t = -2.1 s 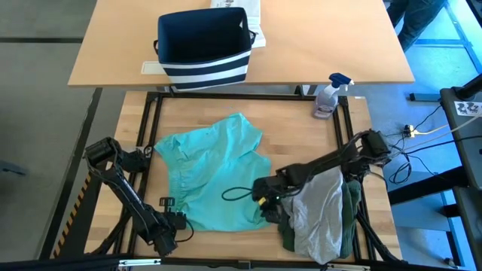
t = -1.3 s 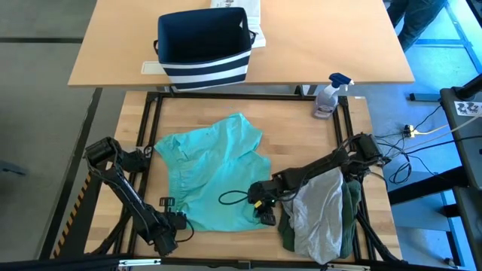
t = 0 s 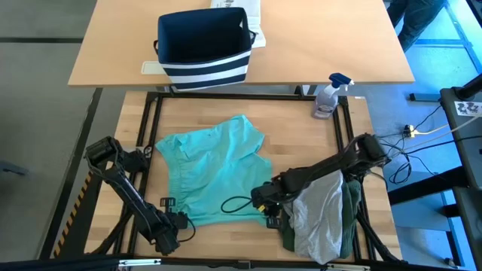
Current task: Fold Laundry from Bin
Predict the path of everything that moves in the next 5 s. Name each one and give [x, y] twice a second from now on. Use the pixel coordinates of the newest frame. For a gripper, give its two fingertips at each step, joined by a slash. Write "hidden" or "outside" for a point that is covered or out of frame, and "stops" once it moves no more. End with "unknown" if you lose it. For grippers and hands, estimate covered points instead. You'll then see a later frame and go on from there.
turquoise shorts: [216, 176] [216, 179] [216, 180] [216, 181] [214, 186] [211, 190] [209, 190] [213, 181] [214, 174] [214, 168] [214, 165]
robot's left gripper: [171, 224]/[171, 224] [171, 224]/[171, 225] [171, 226]/[171, 227] [172, 229]/[172, 230] [173, 239]/[173, 240] [166, 247]/[166, 247] [168, 254]/[168, 254] [167, 224]/[167, 224] [170, 180]/[170, 180] [165, 196]/[165, 196] [163, 191]/[164, 191]
robot's right gripper: [266, 216]/[266, 216] [263, 225]/[263, 219] [260, 235]/[256, 219] [264, 238]/[260, 224] [265, 228]/[264, 225] [261, 218]/[261, 218] [273, 196]/[273, 196] [268, 161]/[268, 161] [263, 116]/[263, 116] [243, 115]/[243, 115] [230, 108]/[230, 108]

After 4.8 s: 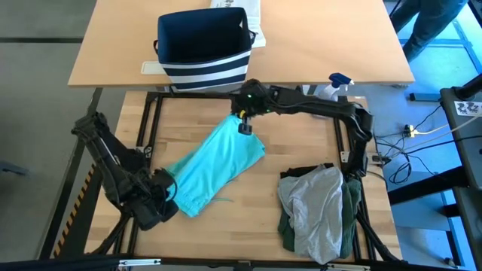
turquoise shorts: [215, 165] [214, 164] [211, 164] [209, 165] [207, 166] [206, 166] [205, 166] [204, 165] [204, 164] [208, 163] [213, 162]
robot's left gripper: [166, 194]/[166, 194] [155, 184]/[155, 185] [149, 180]/[154, 183] [144, 177]/[150, 185] [168, 182]/[166, 191] [175, 198]/[171, 209] [175, 193]/[171, 209] [179, 191]/[174, 209] [184, 193]/[178, 210] [193, 189]/[189, 201] [197, 197]/[197, 198]
robot's right gripper: [233, 112]/[233, 112] [230, 113]/[230, 113] [232, 119]/[232, 116] [230, 110]/[231, 98] [239, 123]/[239, 114] [233, 138]/[233, 128] [217, 167]/[214, 154] [215, 186]/[212, 171] [215, 183]/[212, 168] [220, 181]/[217, 166] [230, 179]/[227, 168]

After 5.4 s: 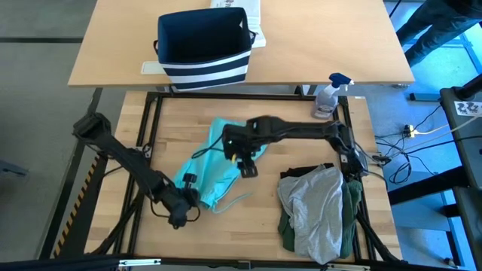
turquoise shorts: [218, 160] [219, 162] [220, 163] [221, 163] [221, 163] [221, 163] [221, 163] [222, 161] [223, 160] [226, 161] [228, 161]
robot's left gripper: [199, 203]/[199, 203] [200, 200]/[200, 200] [200, 199]/[200, 199] [201, 197]/[201, 197] [200, 197]/[200, 197] [200, 197]/[200, 197] [200, 196]/[199, 197] [189, 197]/[186, 206] [178, 178]/[176, 190] [179, 178]/[177, 190] [182, 189]/[178, 205]
robot's right gripper: [237, 169]/[235, 158] [255, 178]/[254, 167] [241, 193]/[239, 181] [229, 205]/[224, 190] [220, 204]/[216, 185] [209, 208]/[205, 188] [207, 202]/[205, 194] [211, 199]/[211, 198] [214, 191]/[214, 189] [221, 191]/[221, 189] [223, 188]/[223, 187]

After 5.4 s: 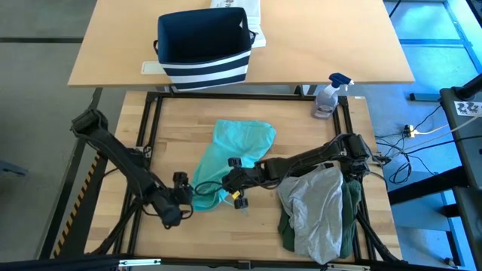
turquoise shorts: [230, 161] [231, 160] [232, 159] [231, 159] [230, 161] [232, 162] [234, 162] [233, 170] [232, 179] [233, 184] [240, 171]
robot's left gripper: [193, 190]/[189, 211] [194, 196]/[190, 216] [196, 185]/[198, 205] [194, 190]/[194, 210] [195, 198]/[193, 218] [205, 194]/[202, 213] [203, 208]/[203, 209] [203, 210]/[203, 211] [196, 214]/[196, 215] [198, 213]/[197, 214] [214, 187]/[214, 188]
robot's right gripper: [223, 187]/[223, 186] [223, 184]/[223, 183] [223, 185]/[223, 183] [224, 184]/[224, 183] [224, 185]/[224, 184] [225, 185]/[225, 184] [233, 186]/[232, 184] [241, 201]/[240, 200] [241, 208]/[241, 207] [243, 212]/[243, 211] [254, 186]/[254, 184]

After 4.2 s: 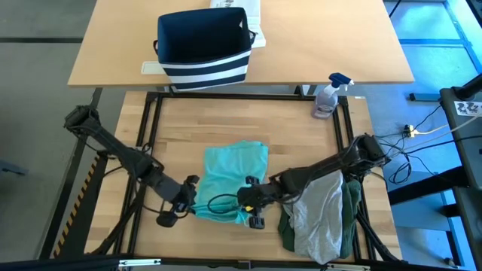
turquoise shorts: [232, 182] [236, 179] [241, 164] [242, 151] [243, 147] [244, 159] [245, 183] [244, 179] [239, 135] [236, 103] [233, 89]
robot's left gripper: [196, 215]/[196, 216] [204, 205]/[204, 206] [217, 178]/[217, 179] [219, 157]/[219, 157] [218, 150]/[219, 151] [213, 194]/[213, 194] [213, 192]/[213, 192] [217, 179]/[217, 179] [207, 121]/[208, 121] [199, 81]/[199, 82] [194, 53]/[194, 54]
robot's right gripper: [241, 211]/[241, 210] [248, 202]/[248, 201] [255, 171]/[255, 170] [255, 142]/[256, 142] [257, 140]/[257, 139] [257, 185]/[257, 185] [260, 176]/[260, 175] [255, 158]/[255, 158] [251, 113]/[251, 112] [247, 85]/[248, 84] [250, 55]/[250, 54]

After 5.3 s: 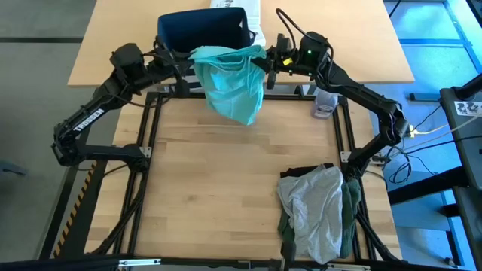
turquoise shorts: [232, 81] [235, 87] [240, 92] [233, 96] [231, 135] [233, 151] [234, 166] [238, 163] [240, 155] [239, 151] [235, 147]
robot's left gripper: [197, 54]/[198, 55] [207, 79]/[207, 80] [206, 65]/[206, 66] [213, 83]/[214, 84] [217, 145]/[217, 146] [209, 187]/[209, 188] [212, 194]/[212, 195] [212, 181]/[212, 181] [213, 163]/[213, 164] [211, 154]/[211, 154] [208, 149]/[210, 149]
robot's right gripper: [251, 54]/[251, 53] [250, 73]/[250, 72] [257, 60]/[258, 59] [249, 80]/[250, 78] [241, 142]/[241, 141] [250, 176]/[250, 175] [246, 183]/[246, 182] [254, 169]/[254, 168] [256, 148]/[256, 147] [253, 138]/[253, 138] [252, 130]/[257, 129]

